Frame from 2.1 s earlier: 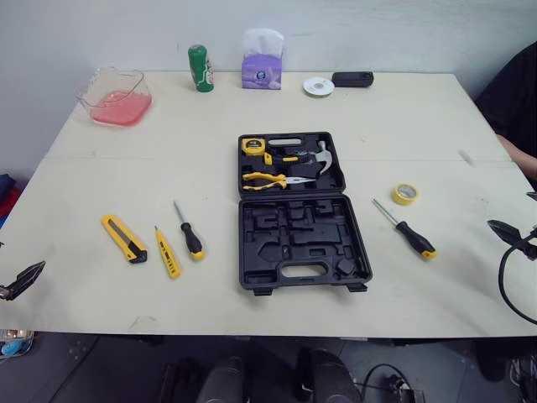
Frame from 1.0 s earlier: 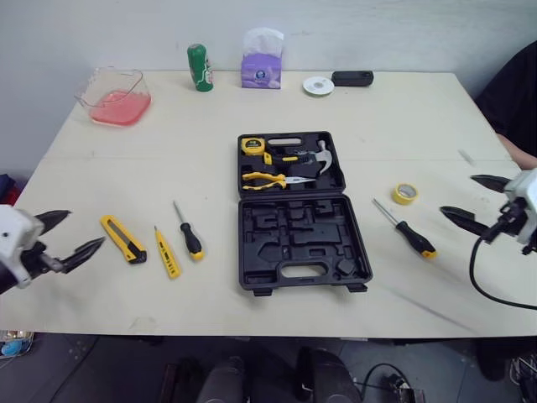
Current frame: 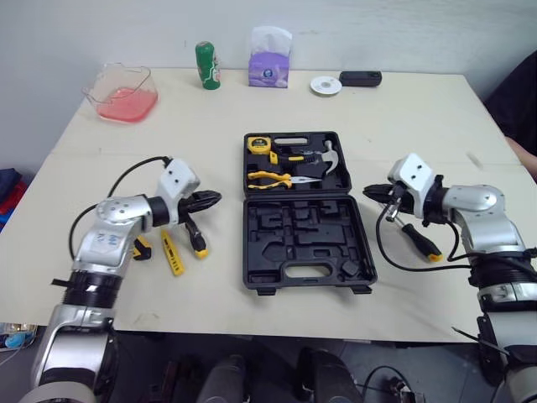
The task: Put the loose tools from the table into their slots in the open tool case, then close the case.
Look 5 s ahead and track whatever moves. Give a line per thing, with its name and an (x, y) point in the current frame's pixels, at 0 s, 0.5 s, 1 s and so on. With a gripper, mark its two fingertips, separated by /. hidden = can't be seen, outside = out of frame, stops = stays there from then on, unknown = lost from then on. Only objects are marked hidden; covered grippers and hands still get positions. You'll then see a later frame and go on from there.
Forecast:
black tool case: (304, 213) (304, 213) (301, 213) (298, 232) (294, 241) stops
black and yellow screwdriver: (194, 233) (194, 233) (194, 233) (189, 233) (185, 233) (185, 233) (182, 234) (180, 235) (182, 235) stops
left gripper: (221, 195)/(222, 197) (241, 199)/(242, 201) (245, 198)/(245, 201) (240, 213)/(239, 217) (235, 218)/(234, 222) (191, 203)/(201, 218) (68, 207)/(102, 232) (2, 230)/(40, 245) (44, 229)/(80, 240) (117, 226)/(156, 233) (168, 227)/(206, 230)
right gripper: (363, 189)/(363, 192) (356, 194)/(355, 196) (347, 195)/(347, 198) (346, 212)/(346, 215) (348, 219)/(348, 222) (395, 207)/(385, 225) (496, 204)/(466, 237) (525, 218)/(490, 244) (481, 207)/(454, 239) (417, 193)/(403, 233) (374, 186)/(369, 232)

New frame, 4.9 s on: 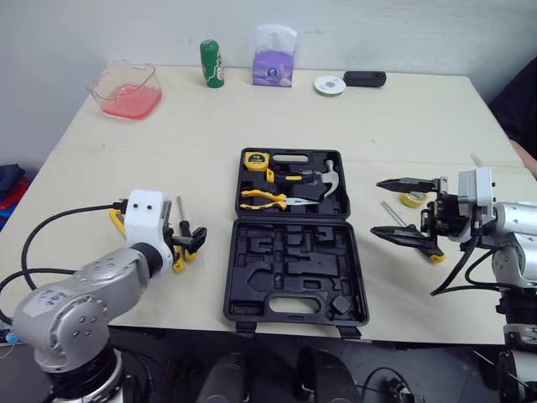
black and yellow screwdriver: (185, 233) (185, 233) (185, 233) (194, 220) (206, 200) (252, 195) (284, 225) (277, 230) stops
left gripper: (167, 225)/(206, 228) (174, 233)/(210, 238) (177, 237)/(216, 238) (184, 231)/(200, 233) (194, 210)/(208, 218) (237, 196)/(241, 215) (268, 218)/(265, 234) (267, 220)/(263, 237) (278, 208)/(276, 233) (289, 195)/(288, 229) (295, 199)/(293, 224)
right gripper: (376, 185)/(370, 230) (368, 191)/(364, 238) (372, 196)/(368, 241) (379, 201)/(374, 246) (390, 205)/(384, 249) (408, 211)/(398, 254) (402, 212)/(389, 257) (397, 208)/(382, 254) stops

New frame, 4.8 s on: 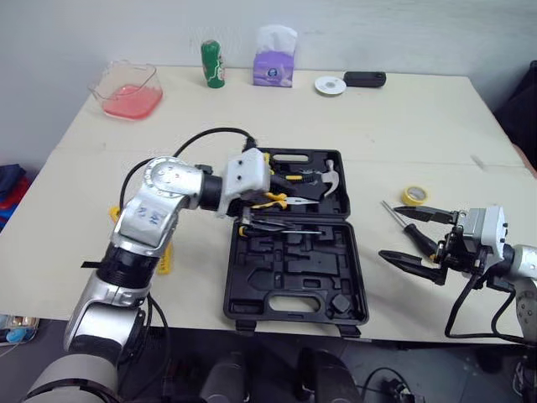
left gripper: (296, 188)/(295, 227) (293, 216)/(289, 221) (284, 226)/(282, 230) (285, 229)/(283, 233) (284, 231)/(282, 235) (255, 199)/(260, 221) (103, 208)/(132, 233) (16, 248)/(57, 262) (79, 219)/(110, 245) (178, 206)/(195, 248) (230, 214)/(240, 265)
right gripper: (393, 208)/(378, 253) (398, 210)/(380, 253) (397, 212)/(379, 254) (395, 211)/(379, 253) (395, 211)/(378, 253) (424, 193)/(401, 230) (502, 199)/(465, 226) (533, 220)/(515, 240) (524, 217)/(489, 238) (480, 216)/(449, 239) (448, 225)/(423, 246)

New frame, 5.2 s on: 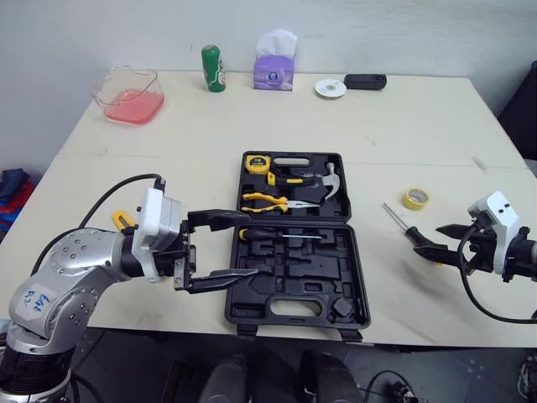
black and yellow screwdriver: (419, 239) (417, 238) (401, 216) (315, 238) (305, 245) (309, 246) (310, 248) (310, 249) (309, 249) (307, 248) (304, 248)
left gripper: (251, 217)/(258, 271) (258, 224)/(263, 280) (244, 225)/(248, 282) (211, 235)/(217, 285) (211, 240)/(219, 291) (211, 240)/(220, 290) (211, 237)/(220, 286) (211, 235)/(220, 283) (212, 233)/(221, 282) (214, 237)/(222, 285) (213, 242)/(221, 289)
right gripper: (435, 229)/(413, 249) (433, 243)/(420, 255) (417, 221)/(407, 236) (337, 233)/(340, 252) (322, 236)/(325, 253) (323, 235)/(326, 255) (333, 217)/(335, 247) (324, 219)/(325, 243) (300, 242)/(300, 246) (297, 243)/(297, 247) (294, 244)/(294, 248)

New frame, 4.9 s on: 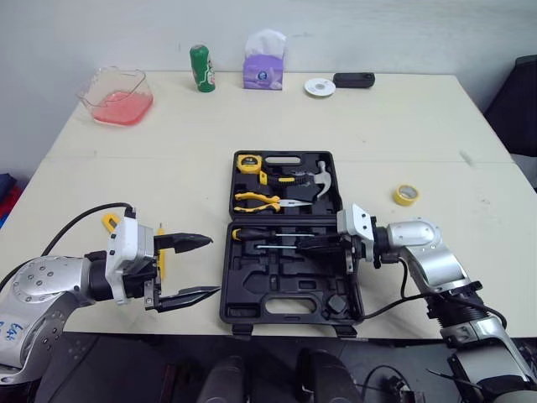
black and yellow screwdriver: (268, 234) (263, 238) (263, 236) (262, 237) (257, 237) (257, 237) (259, 236) (262, 236) (263, 236) stops
yellow voltage tester pen: (159, 254) (155, 259) (155, 258) (153, 259) (148, 262) (148, 262) (150, 260) (153, 258) (155, 257) (159, 254) (159, 254)
left gripper: (213, 241)/(221, 288) (213, 247)/(222, 294) (176, 233)/(190, 273) (48, 243)/(86, 264) (0, 267)/(39, 275) (22, 249)/(65, 254) (63, 253)/(104, 258) (104, 258)/(143, 262) (139, 259)/(176, 263) (143, 259)/(180, 262) (144, 259)/(180, 261)
right gripper: (295, 243)/(295, 248) (290, 245)/(290, 249) (328, 229)/(329, 234) (483, 200)/(451, 228) (531, 217)/(490, 235) (451, 198)/(425, 226) (407, 195)/(392, 234) (364, 193)/(359, 241) (328, 191)/(331, 249) (326, 189)/(329, 247) (323, 186)/(326, 243)

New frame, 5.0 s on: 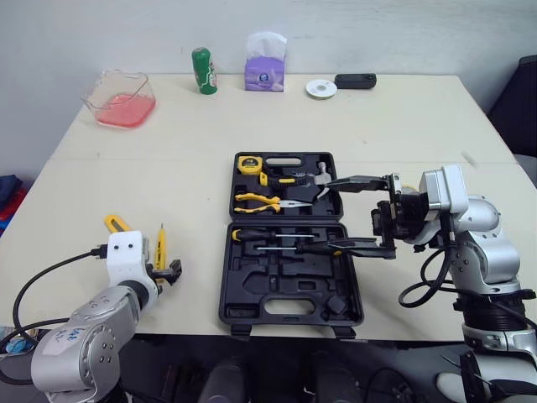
yellow voltage tester pen: (159, 254) (161, 252) (185, 231) (224, 197) (237, 217) (249, 237) (262, 257) stops
left gripper: (144, 259)/(180, 261) (150, 259)/(171, 260) (175, 236)/(186, 242) (213, 197)/(216, 213) (227, 214)/(228, 230) (241, 231)/(239, 247) (254, 248)/(250, 264) (259, 243)/(253, 264) (265, 239)/(258, 263) (268, 235)/(259, 257) (262, 240)/(258, 248)
right gripper: (323, 186)/(326, 243) (325, 189)/(329, 247) (342, 193)/(342, 249) (368, 198)/(360, 251) (365, 201)/(357, 254) (362, 203)/(354, 257) (360, 206)/(352, 259) (357, 206)/(349, 260) (355, 207)/(347, 261) (356, 207)/(348, 260) (360, 213)/(351, 263)

